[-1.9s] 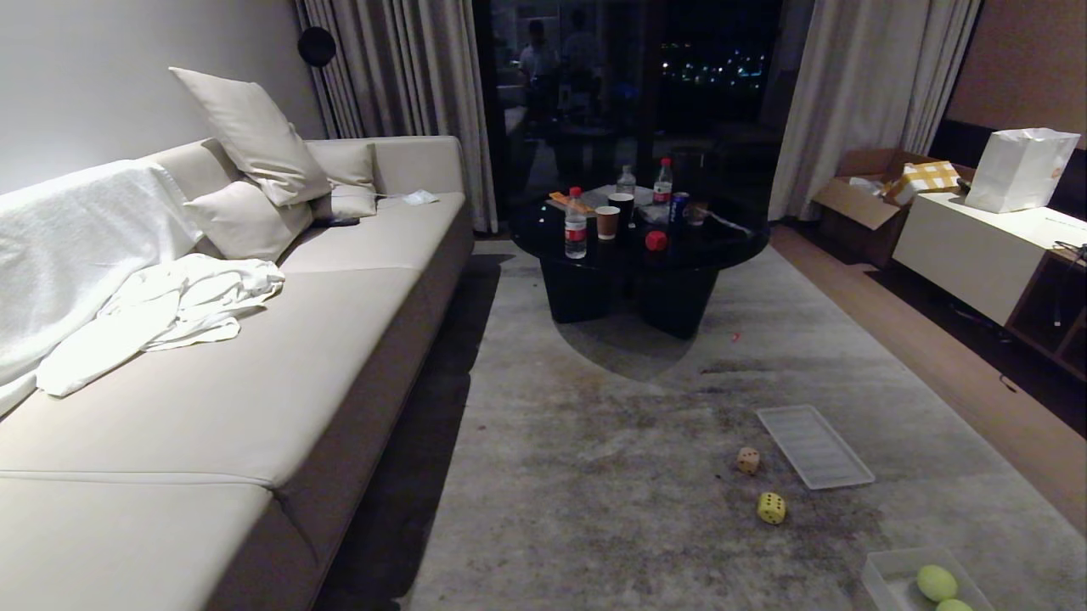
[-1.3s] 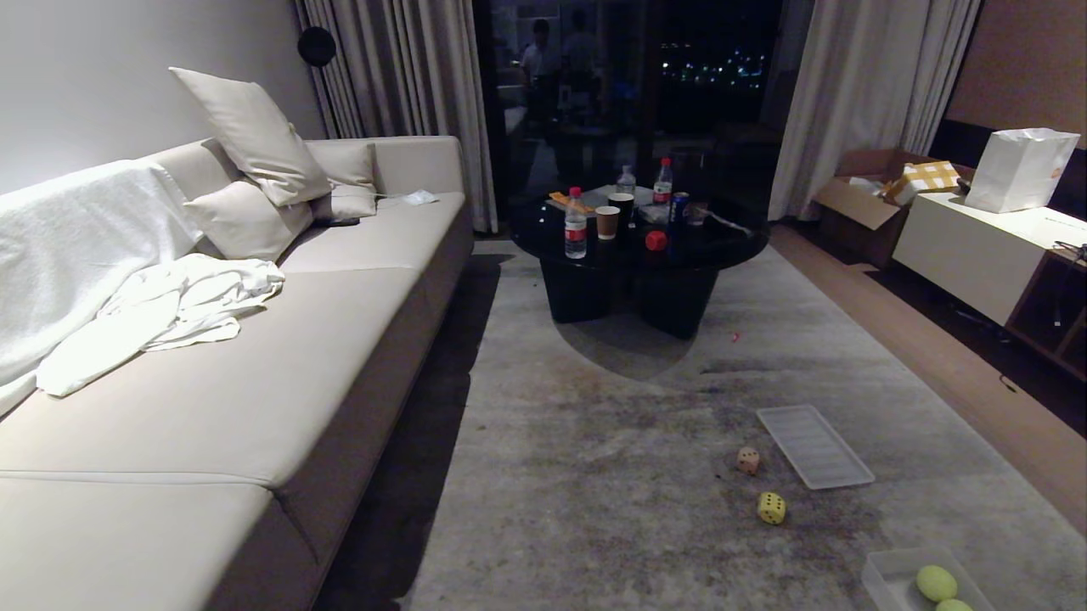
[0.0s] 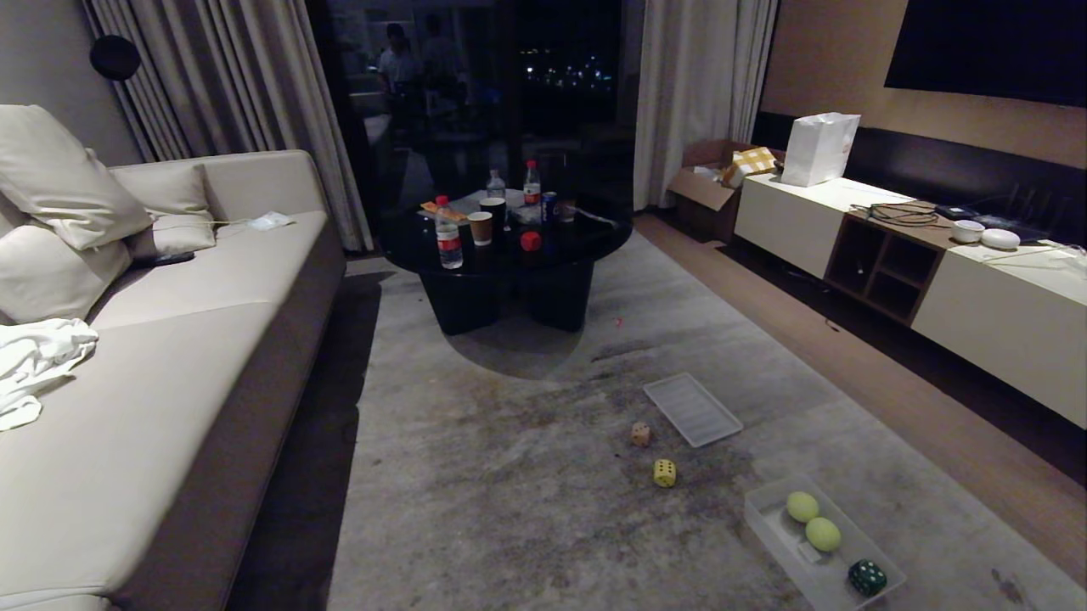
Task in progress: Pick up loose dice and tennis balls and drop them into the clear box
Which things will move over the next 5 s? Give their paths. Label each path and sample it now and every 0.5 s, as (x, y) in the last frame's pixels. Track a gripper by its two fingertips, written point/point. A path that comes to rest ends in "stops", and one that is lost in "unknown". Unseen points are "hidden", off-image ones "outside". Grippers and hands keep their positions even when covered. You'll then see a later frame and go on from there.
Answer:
yellow die: (664, 474) (670, 489) (677, 504) (684, 527) (691, 546) (691, 529) (691, 504) (693, 479) (697, 456) (702, 433) (707, 411)

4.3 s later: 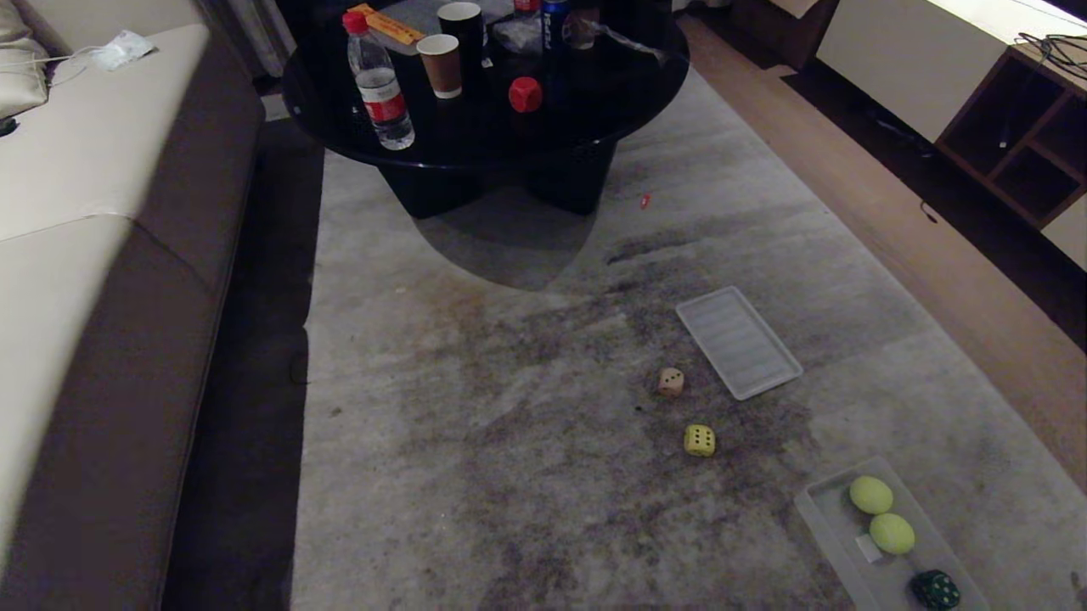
yellow die: (700, 441) (705, 418) (712, 397) (719, 376) (730, 356) (733, 354) (752, 351) (770, 355) (774, 360) (780, 356) (790, 348)

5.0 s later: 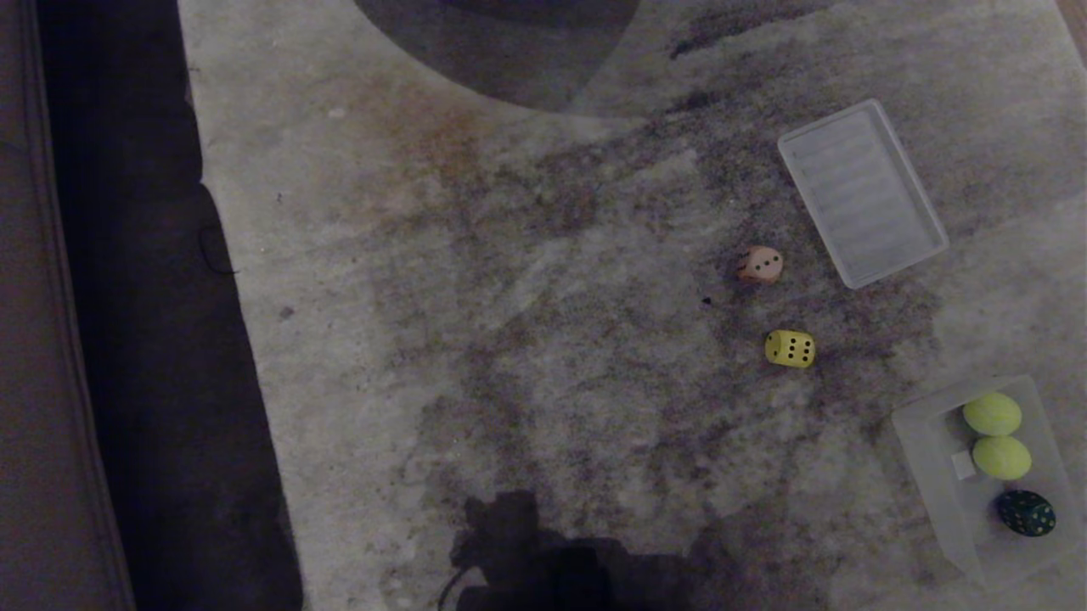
yellow die: (790, 348) (791, 347) (791, 346) (791, 346) (791, 346) (791, 346) (791, 346) (791, 346) (798, 346) (833, 359) (944, 430)
robot's right gripper: outside outside outside (960, 421)/(962, 421) (827, 375)/(852, 380) (791, 380)/(845, 390) (780, 377)/(843, 391) (766, 358)/(828, 375) (777, 351)/(811, 361) (805, 361)/(842, 370) (899, 409)/(948, 413)

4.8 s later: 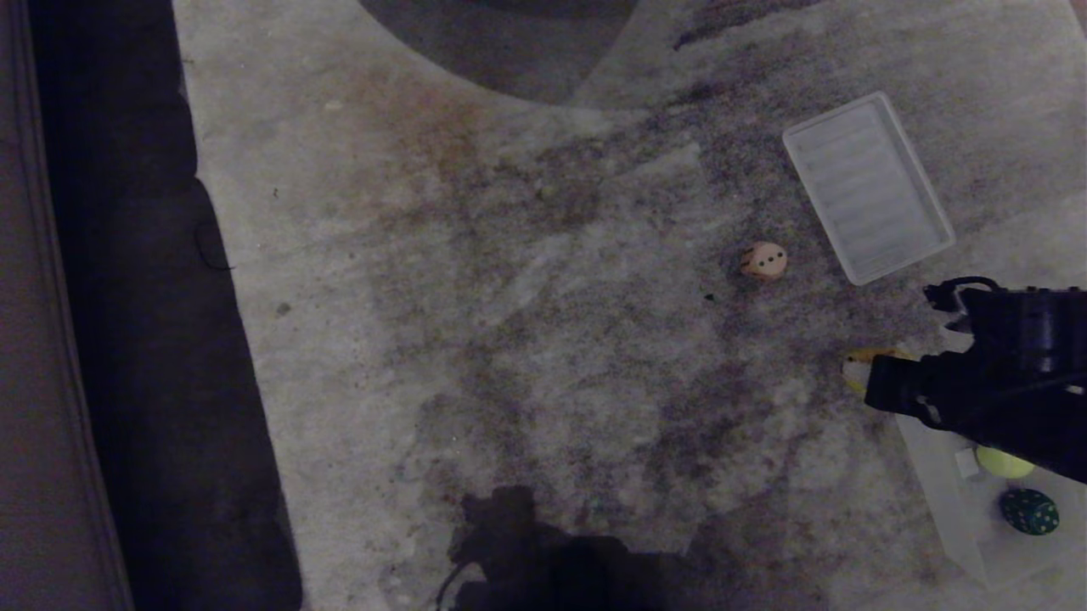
yellow die: (876, 373) (1045, 515) hidden hidden hidden hidden hidden hidden hidden hidden hidden
robot's right gripper: (850, 379)/(894, 385) (1011, 512)/(1069, 514) outside outside stops

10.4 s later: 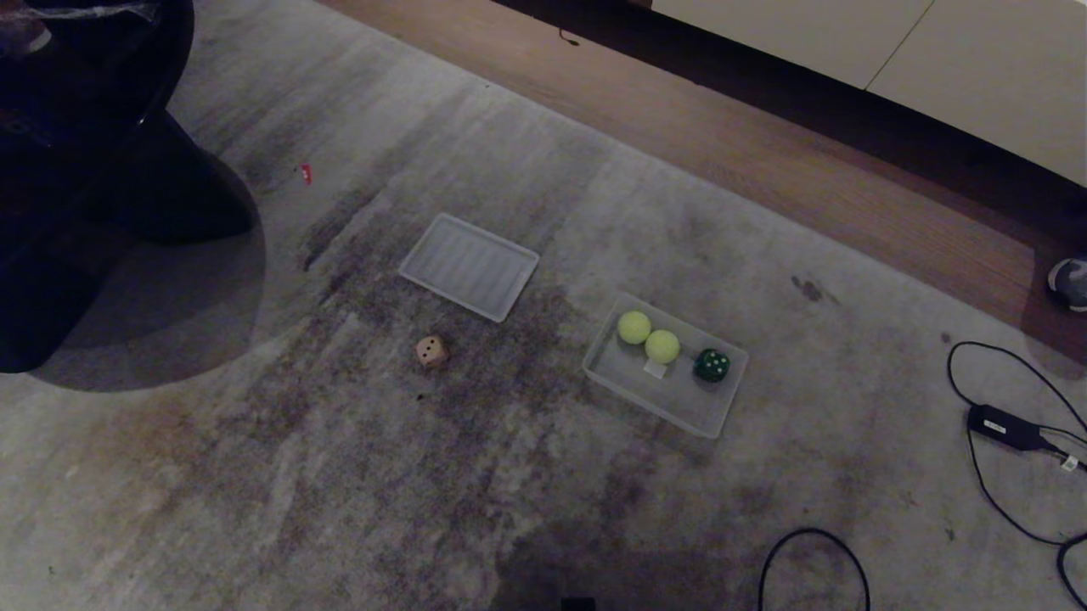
yellow die: hidden hidden hidden hidden hidden hidden hidden hidden (892, 278) (845, 283) (807, 290)
robot's right gripper: outside outside outside outside outside outside outside outside (894, 318)/(937, 327) (810, 284)/(844, 294) (781, 298)/(813, 310)

